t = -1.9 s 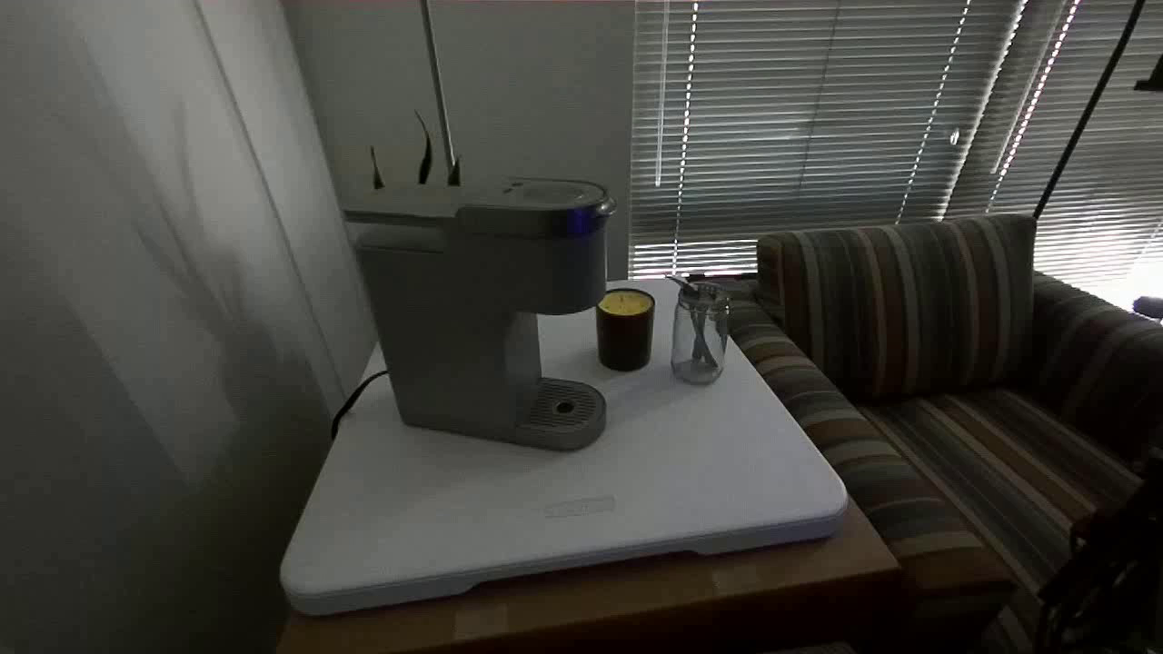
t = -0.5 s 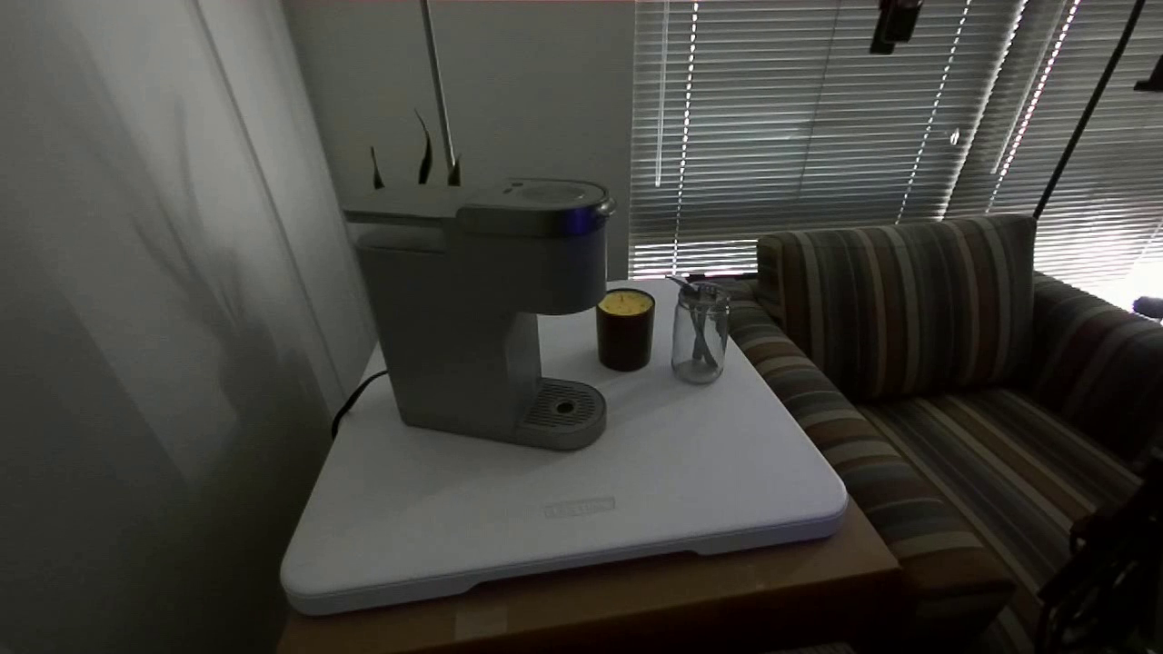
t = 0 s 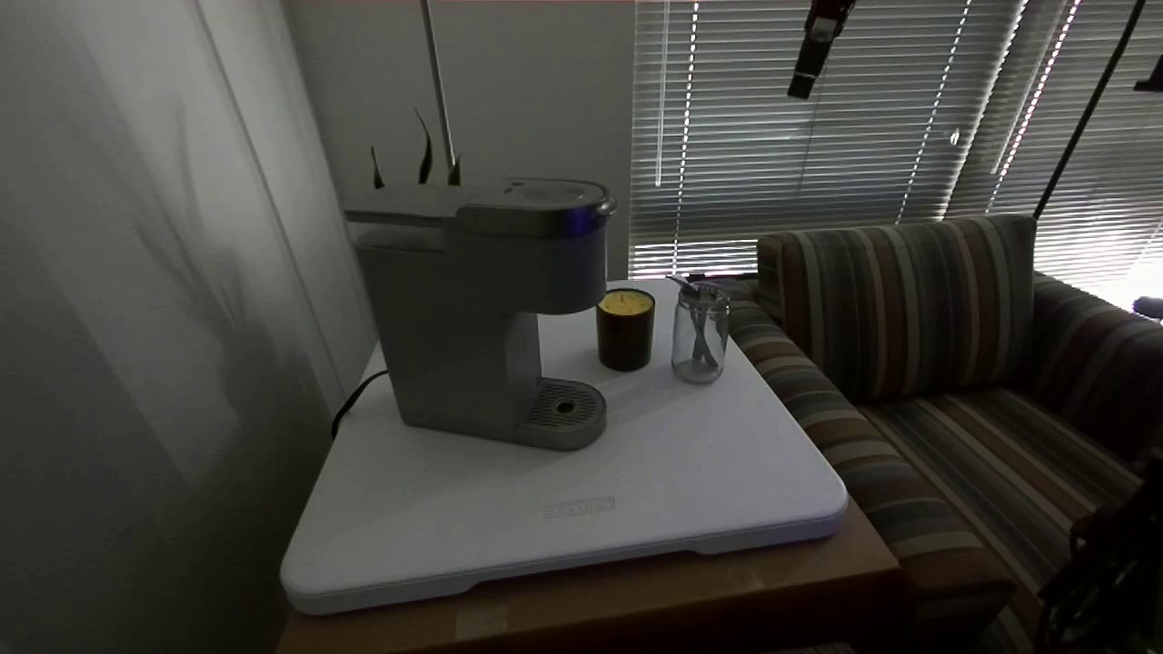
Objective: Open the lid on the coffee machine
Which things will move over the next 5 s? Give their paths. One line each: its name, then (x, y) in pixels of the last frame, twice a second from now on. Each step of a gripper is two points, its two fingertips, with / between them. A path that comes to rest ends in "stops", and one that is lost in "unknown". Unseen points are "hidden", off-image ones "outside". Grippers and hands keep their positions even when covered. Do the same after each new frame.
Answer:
gripper: (793, 95)/(805, 77) (795, 95)/(796, 82) (779, 94)/(737, 83) (737, 151)/(674, 137) (752, 166)/(687, 159) (726, 226)/(657, 219) (688, 246)/(631, 236) (652, 239)/(633, 234) (612, 229)/(612, 228) (611, 228)/(610, 227) (606, 206)/(605, 205)

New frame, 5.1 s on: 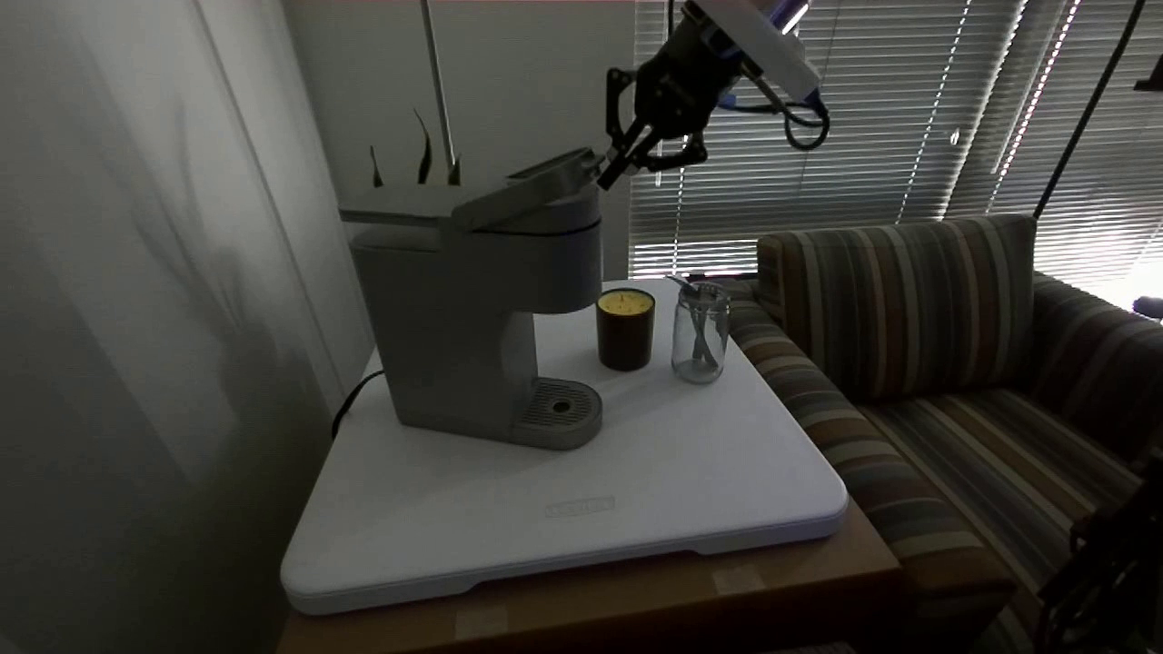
gripper: (603, 191)/(602, 190) (600, 167)/(600, 166) (596, 167)/(595, 167) (582, 144)/(581, 143) (586, 117)/(585, 117) (643, 146)/(642, 146) (632, 171)/(631, 170) (613, 196)/(612, 196) (594, 193)/(593, 192) (583, 184)/(582, 183) (580, 178)/(579, 178)

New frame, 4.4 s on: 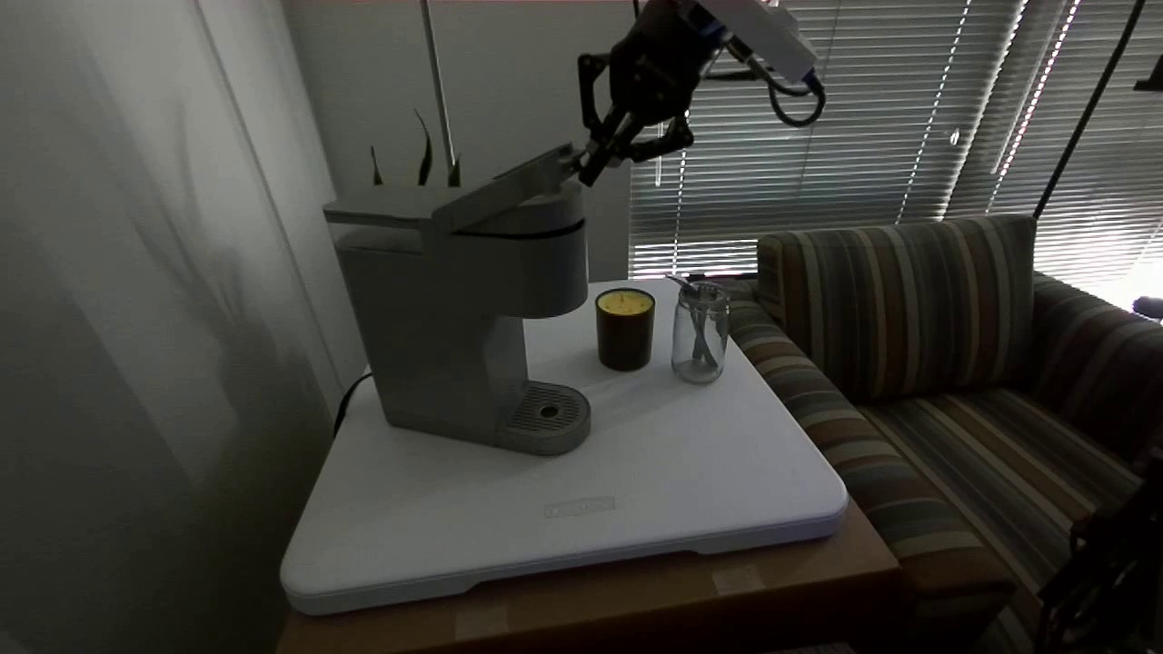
gray coffee machine lid: (511, 193) (509, 186) (508, 180) (505, 169) (500, 158) (492, 153) stops
gripper: (585, 185)/(584, 185) (580, 179)/(579, 179) (575, 166)/(575, 166) (558, 137)/(557, 136) (541, 112)/(541, 111) (524, 96)/(523, 95) (511, 97)/(510, 96) (528, 87)/(527, 87) (557, 55)/(556, 55) (570, 66)/(570, 65) (594, 81)/(571, 67)

